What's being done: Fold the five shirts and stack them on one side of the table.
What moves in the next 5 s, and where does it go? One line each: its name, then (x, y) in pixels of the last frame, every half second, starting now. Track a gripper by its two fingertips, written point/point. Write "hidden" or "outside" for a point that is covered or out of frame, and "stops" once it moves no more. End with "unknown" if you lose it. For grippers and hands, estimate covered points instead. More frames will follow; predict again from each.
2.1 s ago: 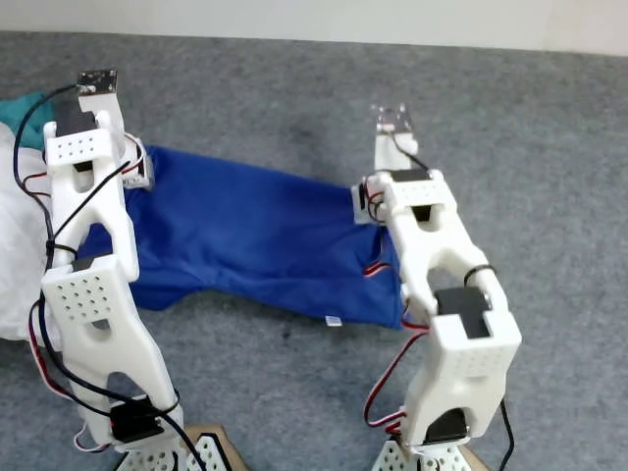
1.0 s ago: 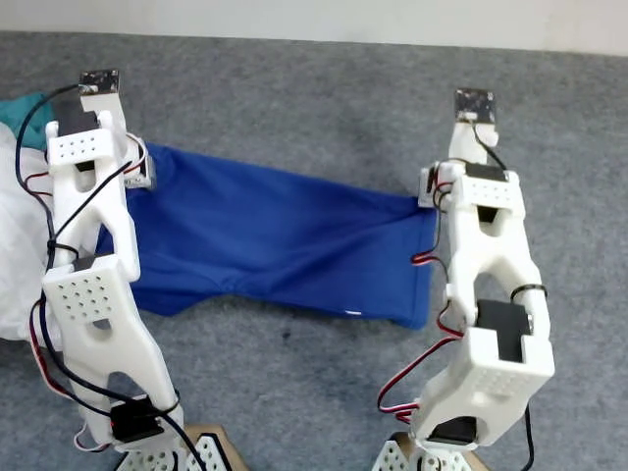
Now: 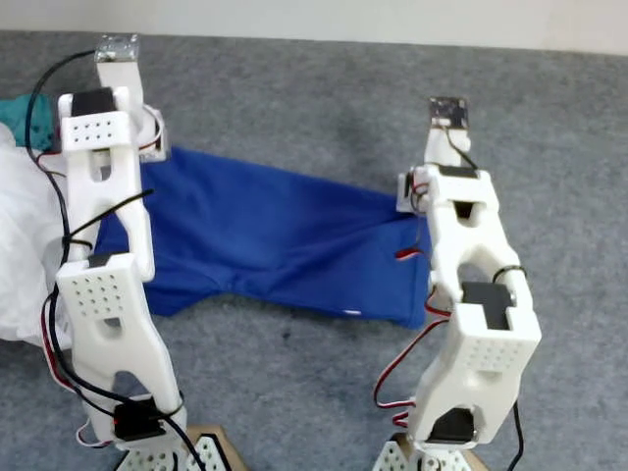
blue shirt: (261, 240) (263, 240) (265, 239) (262, 236) (254, 232) (251, 232) (251, 231) (250, 228) stops
left gripper: (142, 157)/(169, 154) (172, 164)/(198, 162) (175, 163)/(201, 162) (161, 160)/(190, 157) (139, 159)/(179, 154) (126, 158)/(175, 150) (131, 157)/(170, 150) (148, 155)/(160, 153) (151, 154)/(158, 153) stops
right gripper: (420, 206)/(413, 205) (417, 206)/(412, 205) (427, 205)/(421, 204) (440, 200)/(430, 199) (437, 193)/(421, 191) (427, 194)/(417, 193) (425, 195)/(416, 194) (416, 198)/(409, 197) (408, 195)/(402, 194) (400, 197)/(394, 197) (406, 198)/(400, 197)

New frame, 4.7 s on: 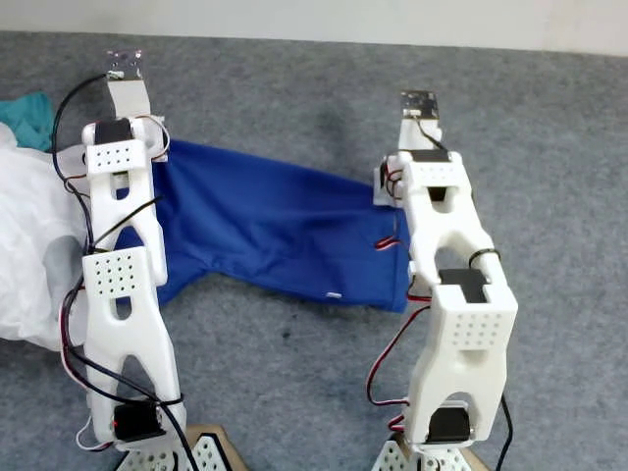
blue shirt: (248, 227) (250, 225) (265, 215) (281, 205) (285, 197) (287, 193) (287, 192) (284, 196) stops
left gripper: (151, 154)/(158, 153) (155, 154)/(162, 153) (166, 138)/(179, 137) (177, 123)/(197, 121) (163, 111)/(199, 106) (158, 122)/(180, 118) (156, 127)/(170, 124) (161, 137)/(171, 135) (165, 143)/(173, 142) (178, 154)/(185, 154) (195, 168)/(201, 168)
right gripper: (397, 198)/(391, 198) (411, 197)/(405, 196) (430, 191)/(424, 190) (450, 184)/(444, 183) (453, 166)/(447, 165) (454, 151)/(448, 150) (457, 151)/(451, 150) (430, 166)/(424, 166) (429, 172)/(423, 171) (435, 167)/(429, 166) (424, 167)/(418, 166)

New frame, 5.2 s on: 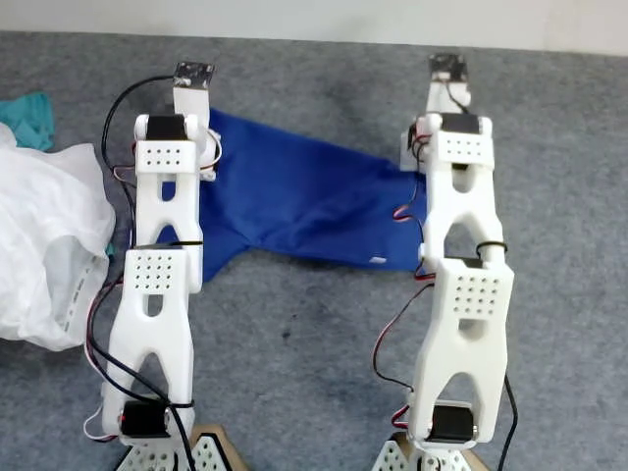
left gripper: (200, 172)/(206, 172) (200, 172)/(206, 172) (200, 172)/(206, 172) (193, 166)/(199, 166) (174, 157)/(179, 157) (136, 142)/(142, 141) (137, 163)/(143, 162) (137, 184)/(143, 183) (137, 203)/(143, 202) (140, 170)/(146, 169) (155, 158)/(161, 157)
right gripper: (420, 170)/(414, 169) (439, 176)/(433, 175) (466, 177)/(460, 175) (485, 166)/(471, 161) (493, 158)/(474, 151) (488, 154)/(465, 147) (470, 181)/(447, 176) (452, 207)/(429, 204) (437, 228)/(414, 226) (430, 220)/(407, 219) (422, 216)/(398, 215)

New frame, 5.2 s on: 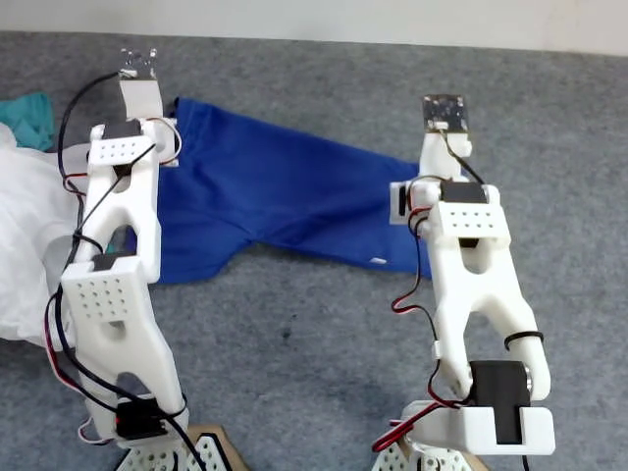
blue shirt: (286, 198) (286, 198) (286, 198) (286, 198) (286, 198) (286, 198) (286, 198) (286, 198) (286, 196) (282, 190) (279, 186)
left gripper: (162, 156)/(168, 155) (166, 159)/(172, 158) (160, 151)/(178, 149) (171, 160)/(185, 158) (177, 158)/(184, 157) (173, 139)/(183, 137) (165, 125)/(198, 120) (168, 148)/(216, 143) (176, 161)/(204, 158) (179, 145)/(186, 144) (176, 141)/(184, 141)

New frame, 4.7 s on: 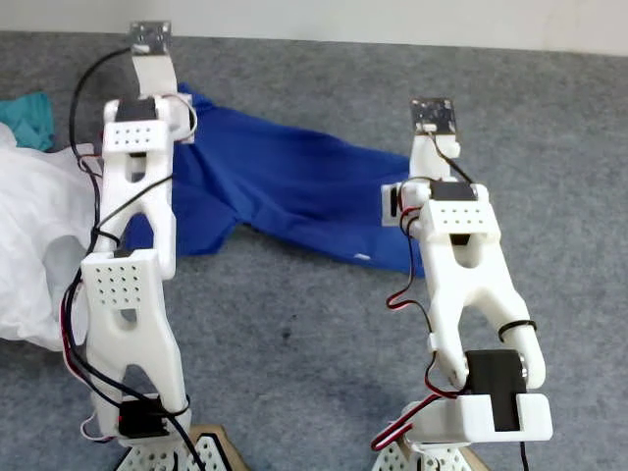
left gripper: (177, 136)/(184, 135) (176, 143)/(185, 144) (171, 148)/(194, 151) (159, 144)/(196, 148) (166, 156)/(192, 162) (175, 171)/(193, 179) (175, 176)/(192, 184) (168, 176)/(184, 184) (150, 161)/(165, 167) (147, 146)/(162, 148) (174, 144)/(187, 145)
right gripper: (410, 216)/(387, 216) (410, 216)/(387, 216) (410, 215)/(387, 215) (411, 215)/(387, 215) (399, 223)/(375, 223) (406, 242)/(383, 243) (423, 262)/(402, 262) (431, 263)/(411, 262) (425, 224)/(404, 222) (415, 191)/(392, 187) (409, 179)/(388, 176)

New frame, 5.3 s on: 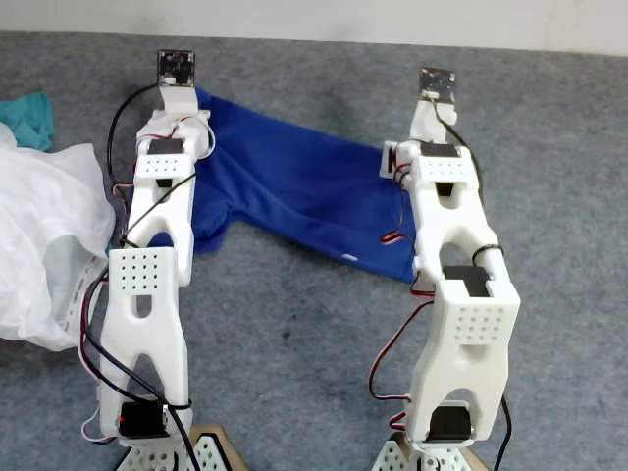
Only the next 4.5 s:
left gripper: (189, 143)/(202, 143) (179, 149)/(189, 148) (166, 156)/(175, 155) (153, 171)/(163, 170) (140, 225)/(154, 222) (134, 233)/(164, 226) (128, 250)/(160, 240) (127, 250)/(159, 239) (136, 251)/(159, 243) (146, 252)/(158, 249)
right gripper: (405, 173)/(385, 170) (406, 171)/(386, 169) (407, 179)/(386, 178) (392, 215)/(370, 218) (394, 243)/(372, 246) (394, 246)/(372, 249) stops

